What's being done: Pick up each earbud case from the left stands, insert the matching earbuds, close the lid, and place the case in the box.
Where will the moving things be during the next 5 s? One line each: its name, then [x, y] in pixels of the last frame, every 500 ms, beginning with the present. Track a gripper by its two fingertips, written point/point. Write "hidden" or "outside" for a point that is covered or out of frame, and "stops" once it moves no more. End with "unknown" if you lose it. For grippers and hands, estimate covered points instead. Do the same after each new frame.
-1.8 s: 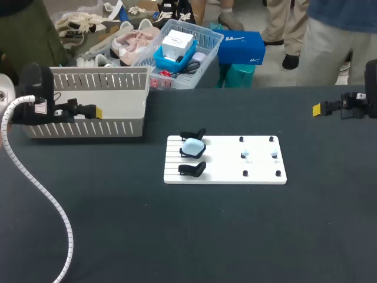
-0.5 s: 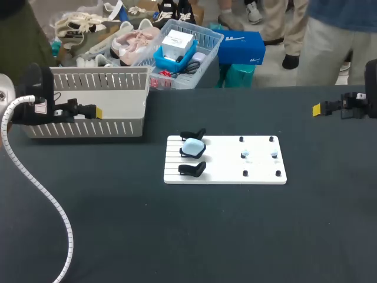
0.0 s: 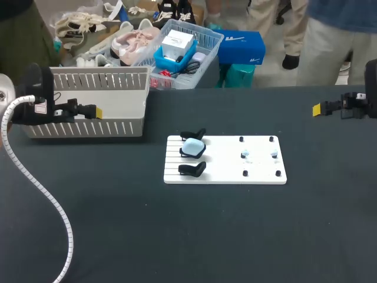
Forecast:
robot's left gripper: [74, 119]/[101, 116] [79, 116]/[105, 115] [87, 101]/[109, 110] [95, 91]/[107, 109] [106, 89]/[107, 113] [124, 98]/[121, 124] [145, 112]/[143, 136] [159, 116]/[159, 140] [169, 125]/[169, 148] [175, 131]/[175, 151] [181, 136]/[181, 149]

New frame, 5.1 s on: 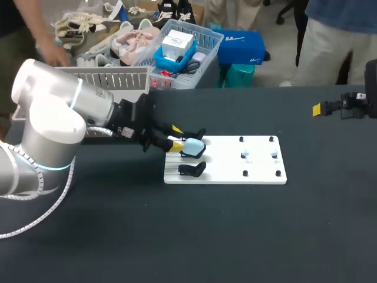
light blue earbud case: [193, 147] [193, 147] [193, 147] [193, 147] [193, 146] [192, 142] [189, 134] [186, 126] [185, 125] [184, 126] [190, 129]
robot's left gripper: [182, 137]/[182, 148] [185, 141]/[185, 151] [189, 143]/[189, 154] [190, 145]/[191, 155] [191, 146]/[192, 153] [193, 143]/[193, 149] [189, 128]/[189, 134] [186, 121]/[185, 129] [185, 124]/[184, 132] stops

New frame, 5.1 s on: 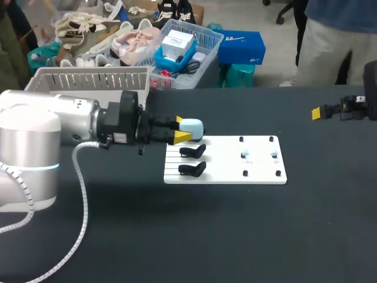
light blue earbud case: [191, 129] [203, 135] [205, 136] [208, 138] [211, 140] stops
robot's left gripper: [192, 127]/[191, 135] [205, 134]/[205, 142] [205, 135]/[205, 142] [209, 138]/[208, 146] stops
robot's right gripper: [315, 116]/[341, 117] [313, 124]/[336, 118] [292, 141]/[314, 130] [267, 149]/[290, 135] [258, 158]/[281, 143] [237, 155]/[261, 142] [221, 151]/[245, 139] [218, 148]/[242, 136] [217, 146]/[241, 135] [217, 145]/[242, 134] [216, 141]/[241, 130]

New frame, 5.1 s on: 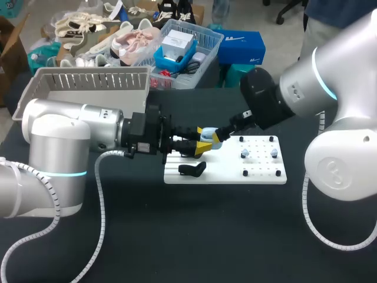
robot's right gripper: [216, 139]/[241, 128] [219, 123]/[244, 110] [264, 135]/[290, 122] [274, 154]/[299, 136] [269, 161]/[293, 143] [271, 157]/[288, 146] [273, 156]/[284, 149] [273, 157]/[284, 150] [273, 157]/[282, 151] stops

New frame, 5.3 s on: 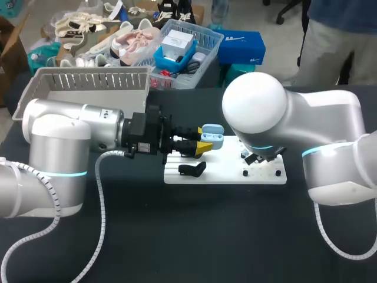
light blue earbud: hidden hidden hidden hidden hidden [242, 132] [242, 129] [240, 127] [239, 126] [237, 124] [231, 122]
robot's right gripper: [275, 155]/[279, 152] [277, 147]/[282, 144] [277, 135]/[282, 132] [266, 125]/[271, 121] [245, 132]/[250, 128] [245, 130]/[250, 128] [240, 131]/[247, 130] [235, 129]/[242, 128] [238, 128]/[245, 129] [234, 128]/[240, 130] [230, 125]/[237, 126]

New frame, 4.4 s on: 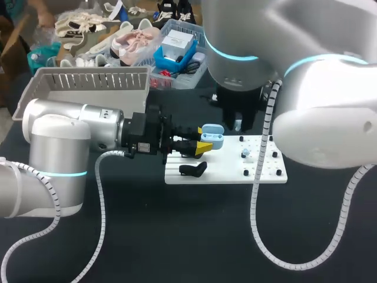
light blue earbud: [238, 125] [231, 122] [231, 121] [226, 124] [222, 129] hidden hidden hidden hidden hidden hidden
robot's right gripper: [236, 128]/[243, 129] [230, 125]/[237, 126] [232, 124]/[239, 126] [222, 126]/[228, 128] [222, 132]/[229, 133] [220, 132]/[227, 133] [218, 132]/[224, 133] [218, 134]/[225, 135] stops

